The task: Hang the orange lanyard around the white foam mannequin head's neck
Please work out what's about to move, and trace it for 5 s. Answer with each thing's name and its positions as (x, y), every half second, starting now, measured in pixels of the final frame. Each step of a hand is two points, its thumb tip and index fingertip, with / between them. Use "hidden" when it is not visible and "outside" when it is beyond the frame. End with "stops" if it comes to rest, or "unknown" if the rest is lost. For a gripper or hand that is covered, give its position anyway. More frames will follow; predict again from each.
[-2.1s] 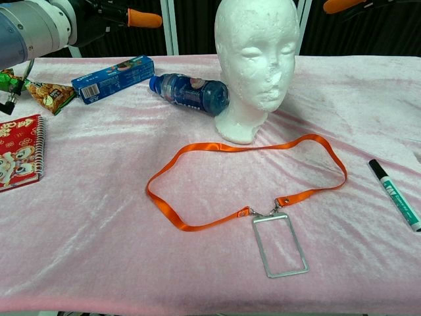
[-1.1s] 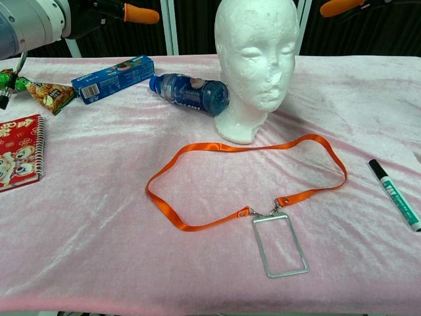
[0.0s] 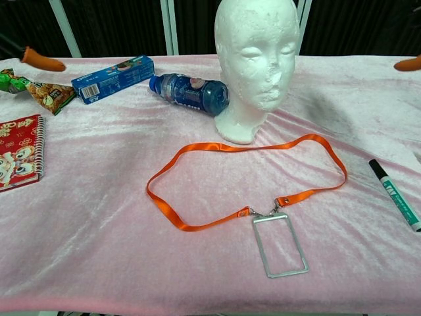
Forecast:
left robot hand: (64, 67)/(72, 0) outside outside outside outside outside outside (8, 93)/(10, 47) (64, 113)/(72, 72) (112, 144)/(117, 114) (149, 153)/(148, 129)
right robot hand: (395, 66)/(393, 14) (354, 127)/(346, 97) (309, 138)/(305, 118) (299, 147)/(295, 131) (290, 149)/(286, 135) (281, 150)/(280, 139) (279, 148)/(281, 144) (279, 147)/(282, 144) (280, 146)/(284, 144) (281, 141)/(285, 139) (282, 141)/(287, 138)

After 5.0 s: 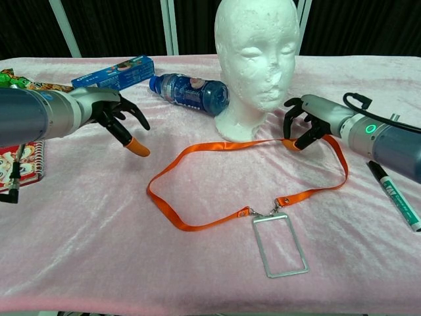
orange lanyard with badge holder: (249, 193) (249, 193) (249, 193) (249, 193) (249, 193) (249, 193) (249, 193) (249, 193) (249, 193) (249, 190) (253, 181)
left robot hand: (149, 153)/(148, 129) (160, 165)/(160, 143) (166, 173)/(164, 153) (178, 172)/(175, 153) (176, 173)/(172, 159) (173, 171)/(169, 161) (169, 171)/(166, 163) (167, 170)/(164, 165) (164, 170)/(162, 166) (176, 157)/(169, 153) (170, 138)/(166, 134)
right robot hand: (282, 141)/(287, 138) (284, 142)/(289, 140) (286, 142)/(291, 140) (285, 143)/(290, 141) (283, 143)/(288, 141) (284, 143)/(288, 141) (284, 144)/(288, 142) (284, 145)/(288, 143) (284, 144)/(288, 142) (276, 135)/(280, 132) (305, 117)/(310, 115)

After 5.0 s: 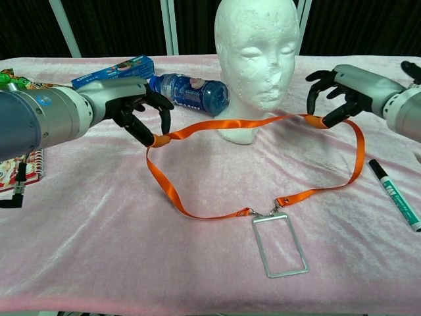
orange lanyard with badge holder: (253, 181) (266, 176) (266, 137) (229, 82) (233, 60) (234, 47) (227, 58) (226, 89) (224, 102) (230, 118) (230, 118)
left robot hand: (170, 138)/(166, 134) (184, 136)/(180, 131) (180, 66)/(174, 61) (158, 0)/(155, 0) outside outside outside (164, 3)/(161, 0) (168, 17)/(161, 11) (176, 26)/(166, 0) (149, 26)/(143, 0)
right robot hand: (305, 117)/(310, 115) (339, 101)/(345, 98) (351, 33)/(359, 27) outside outside outside outside outside outside (294, 8)/(296, 0) outside

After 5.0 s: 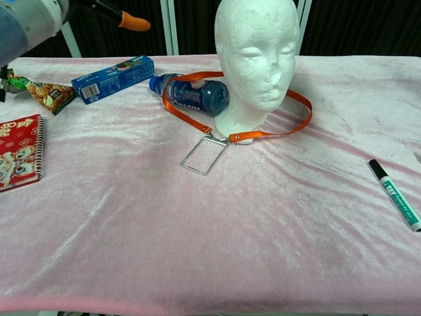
orange lanyard with badge holder: (230, 118) (230, 118) (230, 118) (230, 118) (230, 118) (230, 118) (230, 118) (230, 119) (231, 122) (233, 126) (236, 130)
left robot hand: (149, 26)/(143, 0) (44, 65)/(46, 14) outside outside outside outside outside outside outside outside outside
right robot hand: outside outside outside (389, 180)/(360, 166) (301, 177)/(276, 157) (254, 172)/(234, 155) (227, 178)/(211, 162) (217, 185)/(202, 171) (219, 191)/(204, 181) (230, 198)/(214, 193) (247, 205)/(230, 201)

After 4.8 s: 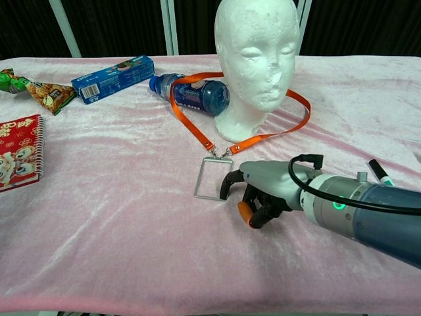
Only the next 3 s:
orange lanyard with badge holder: (235, 128) (238, 132) (243, 137) (249, 144) stops
right robot hand: (239, 203)/(223, 198) (258, 208)/(240, 206) (284, 213)/(264, 213) (309, 223)/(288, 224) (315, 218)/(289, 204) (420, 135)/(411, 117) outside

